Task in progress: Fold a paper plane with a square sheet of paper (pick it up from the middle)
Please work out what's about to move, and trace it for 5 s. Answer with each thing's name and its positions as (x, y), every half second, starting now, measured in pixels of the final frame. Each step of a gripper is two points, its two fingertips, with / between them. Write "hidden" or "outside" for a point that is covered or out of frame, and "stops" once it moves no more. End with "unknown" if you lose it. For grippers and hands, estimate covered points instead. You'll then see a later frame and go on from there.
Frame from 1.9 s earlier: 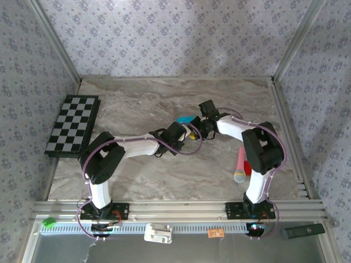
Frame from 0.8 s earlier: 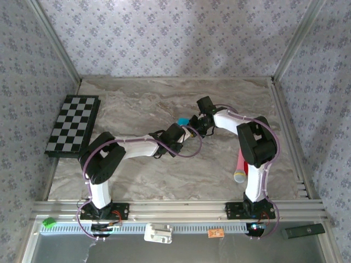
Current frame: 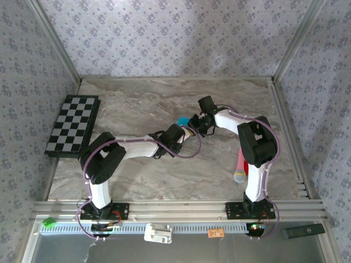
blue paper plane: (182, 128) (182, 128) (182, 128) (181, 129) (180, 129) (179, 129) (178, 130) stops
robot's right gripper: (187, 132)/(187, 132) (187, 131)/(188, 132) (186, 127)/(193, 135) (191, 124)/(199, 132) (193, 122)/(201, 130) (193, 127)/(200, 134) (187, 128)/(195, 133) (182, 128)/(190, 131) (180, 130)/(188, 132) stops

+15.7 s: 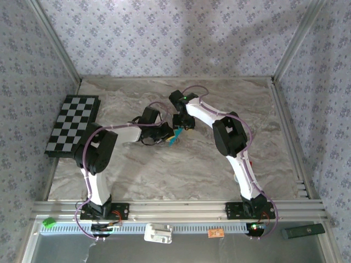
robot's right gripper: (179, 129)/(189, 129) (179, 129)/(189, 129) (179, 129)/(189, 129) (187, 122)/(197, 124) (176, 124)/(180, 124) (175, 130)/(177, 130) (177, 130)/(179, 131) (178, 131)/(180, 131) stops

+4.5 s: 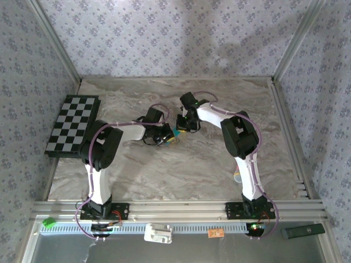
robot's left gripper: (173, 138)/(173, 138) (171, 139)/(171, 139) (168, 142)/(168, 142) (165, 141)/(165, 141) (175, 140)/(175, 140) (170, 143)/(170, 143) (164, 141)/(164, 141) (172, 140)/(172, 140) stops

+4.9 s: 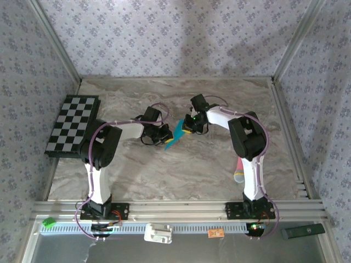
blue paper plane: (179, 132) (179, 131) (179, 131) (179, 130) (179, 130) (179, 131) (179, 131) (175, 131) (169, 130) (162, 131) (155, 132)
robot's left gripper: (172, 140)/(172, 140) (172, 140)/(172, 140) (171, 138)/(173, 137) (145, 126)/(152, 120) (127, 137)/(142, 127) (124, 138)/(139, 128) (123, 139)/(139, 128) (122, 140)/(136, 129) (120, 139)/(132, 126) (131, 141)/(142, 129) (133, 142)/(143, 133)
robot's right gripper: (184, 130)/(186, 130) (192, 124)/(193, 125) (200, 116)/(203, 117) (185, 122)/(196, 125) (172, 125)/(187, 128) (174, 130)/(186, 132) (178, 133)/(185, 134) (181, 131)/(183, 131) (163, 122)/(164, 122) (164, 129)/(166, 129) (162, 131)/(167, 132)

